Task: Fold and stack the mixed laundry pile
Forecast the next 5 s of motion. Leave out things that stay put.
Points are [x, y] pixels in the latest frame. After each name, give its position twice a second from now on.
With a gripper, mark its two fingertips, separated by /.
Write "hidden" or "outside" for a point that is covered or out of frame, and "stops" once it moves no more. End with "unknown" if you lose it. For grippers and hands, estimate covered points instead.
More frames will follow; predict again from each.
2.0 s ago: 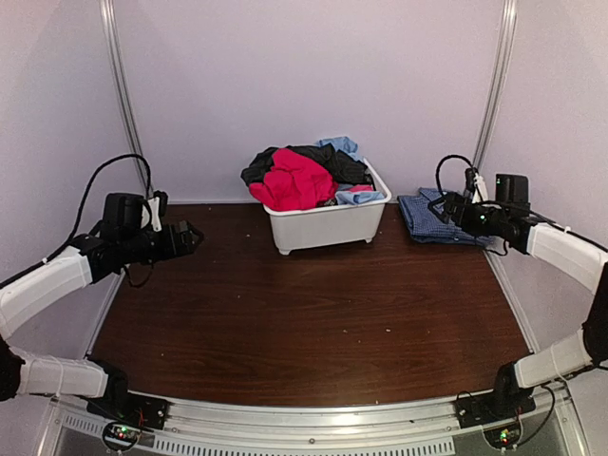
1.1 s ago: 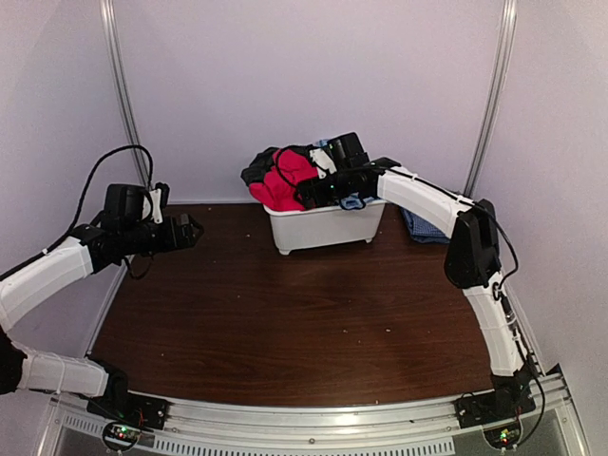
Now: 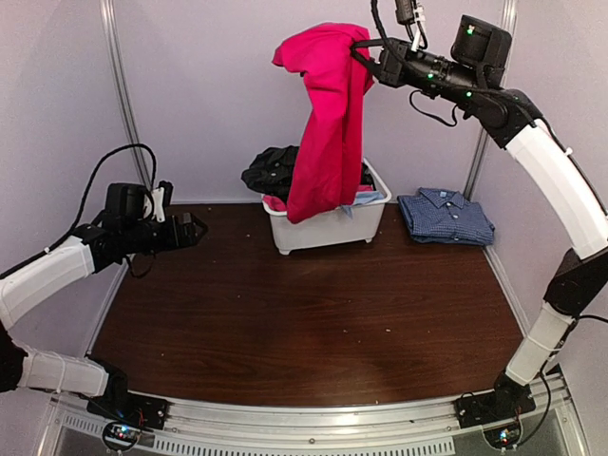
red t-shirt: [328, 119] [318, 200] [350, 291] [350, 291] [348, 290] [310, 270] [265, 302] [268, 318] [277, 325] [320, 242] [329, 278]
robot's left gripper: [179, 236]/[207, 229] [181, 233]/[209, 226] [196, 241]/[224, 240] [252, 287]/[276, 295] [284, 288]/[295, 291] [249, 226]/[249, 226] [275, 319]/[275, 320] [270, 364]/[271, 365] [268, 369]/[268, 370] [230, 266]/[230, 267] [219, 285]/[241, 313]
robot's right gripper: [347, 48]/[347, 48] [294, 93]/[294, 93] [411, 244]/[433, 251] [383, 244]/[406, 246] [380, 253]/[392, 252] [395, 193]/[395, 193] [372, 237]/[379, 238] [287, 247]/[306, 243] [270, 294]/[285, 285] [352, 199]/[353, 199] [388, 280]/[410, 280]

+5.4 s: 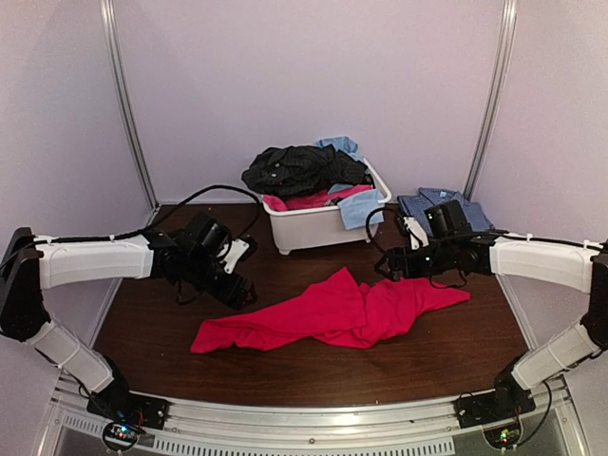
red t-shirt: [334, 314] [334, 316] [322, 319] [318, 319] [304, 295] [280, 302] [280, 312] [278, 322] [292, 308] [321, 299] [349, 292]
robot's left gripper: [235, 287]/[257, 300] [324, 305]/[333, 323] [359, 306]/[368, 326] [357, 314]/[357, 314] [313, 211]/[313, 212] [275, 186]/[275, 187] [274, 225]/[274, 226] [257, 239]/[257, 240] [238, 234]/[238, 234] [227, 225]/[228, 225] [238, 238]/[238, 238]
robot's right gripper: [375, 269]/[397, 266] [374, 298]/[392, 298] [388, 305]/[403, 309] [390, 310]/[402, 314] [392, 312]/[402, 315] [397, 284]/[411, 286] [335, 270]/[349, 270] [294, 322]/[311, 317] [336, 312]/[336, 312] [412, 219]/[412, 219] [422, 258]/[423, 258]

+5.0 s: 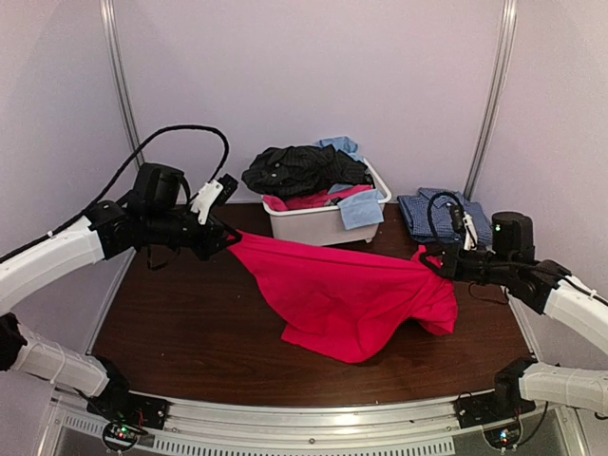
red t-shirt: [350, 293] [346, 287] [341, 281] [337, 275] [350, 294] [353, 299] [348, 311] [348, 315] [350, 315] [350, 314] [351, 305]
robot's left gripper: [237, 236]/[238, 236] [234, 246]/[235, 246] [195, 230]/[195, 230] [184, 225]/[184, 225] [191, 227]/[210, 229] [284, 321]/[294, 339] [294, 341]/[294, 341] [273, 283]/[276, 287] [260, 289]/[267, 298] [262, 319]/[271, 327] [271, 310]/[272, 310]
robot's right gripper: [421, 257]/[423, 257] [425, 269]/[426, 269] [442, 243]/[442, 243] [457, 215]/[457, 215] [428, 222]/[428, 222] [426, 223]/[426, 223] [435, 229]/[435, 229] [431, 248]/[431, 248] [422, 254]/[422, 254] [423, 253]/[423, 253] [426, 249]/[426, 249]

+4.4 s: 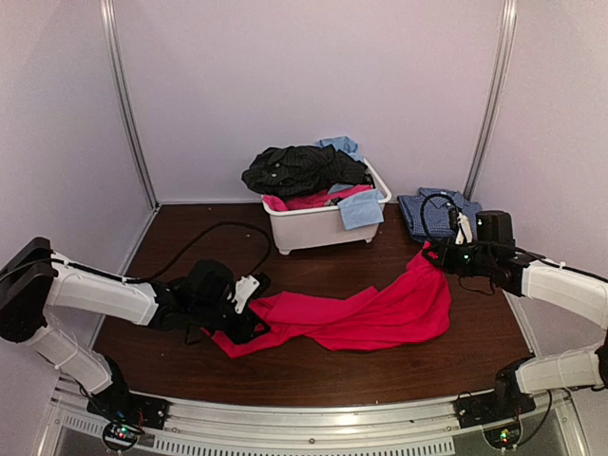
red t-shirt: [350, 315] [351, 307] [346, 238] [343, 197] [341, 229] [337, 279] [333, 328] [333, 331] [333, 331] [333, 329] [359, 300]
robot's left gripper: [260, 321]/[269, 329] [272, 318]/[272, 318] [232, 157]/[233, 157] [205, 133]/[206, 134] [199, 216]/[199, 216] [181, 268]/[181, 269] [184, 271]/[184, 271] [186, 269]/[186, 270] [187, 269]/[188, 270] [188, 270]/[188, 270] [215, 269]/[215, 270]
robot's right gripper: [423, 253]/[423, 253] [424, 253]/[424, 253] [450, 141]/[450, 141] [470, 87]/[470, 87] [389, 213]/[401, 216] [391, 223]/[410, 226] [351, 262]/[366, 259] [359, 262]/[375, 257] [366, 267]/[383, 263] [360, 267]/[361, 267] [425, 158]/[425, 158]

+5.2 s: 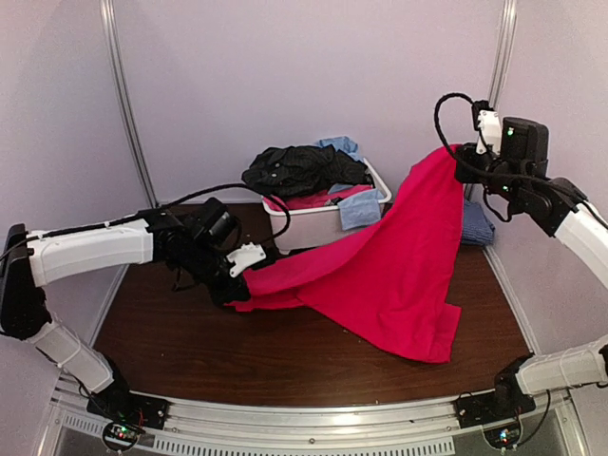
red t-shirt: [383, 276] [378, 293] [372, 298] [371, 298] [371, 298] [372, 296] [349, 238] [323, 177] [338, 165] [324, 186] [335, 177]
robot's left gripper: [246, 297]/[247, 297] [258, 315]/[259, 318] [245, 312]/[252, 326] [263, 330]/[267, 340] [252, 342]/[255, 353] [255, 341]/[255, 341] [178, 126]/[178, 126] [165, 82]/[166, 82] [147, 65]/[148, 65] [169, 96]/[169, 96] [169, 109]/[169, 110]
robot's right gripper: [456, 151]/[456, 151] [445, 192]/[445, 192] [453, 190]/[453, 190] [457, 189]/[457, 189] [458, 189]/[458, 189] [457, 187]/[457, 187] [479, 106]/[479, 106] [498, 53]/[498, 53] [543, 20]/[543, 20] [479, 54]/[479, 54] [473, 40]/[473, 40]

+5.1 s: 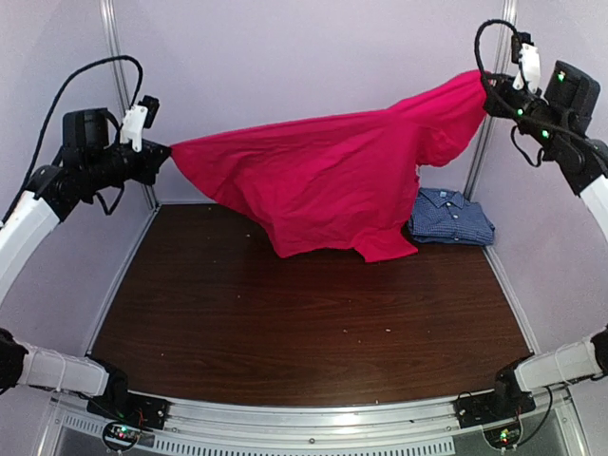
red t-shirt: [342, 170] [337, 277] [334, 295] [336, 298] [336, 298] [333, 299] [329, 308] stops
robot's left gripper: [170, 151]/[170, 151] [188, 270]/[189, 270] [208, 292]/[208, 292] [205, 284]/[206, 285] [214, 334]/[214, 334] [207, 331]/[207, 331] [208, 382]/[208, 382] [200, 360]/[200, 360] [201, 353]/[201, 353] stops
robot's right gripper: [482, 77]/[482, 77] [470, 236]/[470, 236] [471, 260]/[471, 260] [467, 279]/[467, 279] [469, 284]/[469, 284] [482, 265]/[482, 265] [490, 293]/[490, 293] [474, 296]/[474, 296] [462, 277]/[462, 277] [451, 272]/[451, 272] [440, 255]/[440, 255]

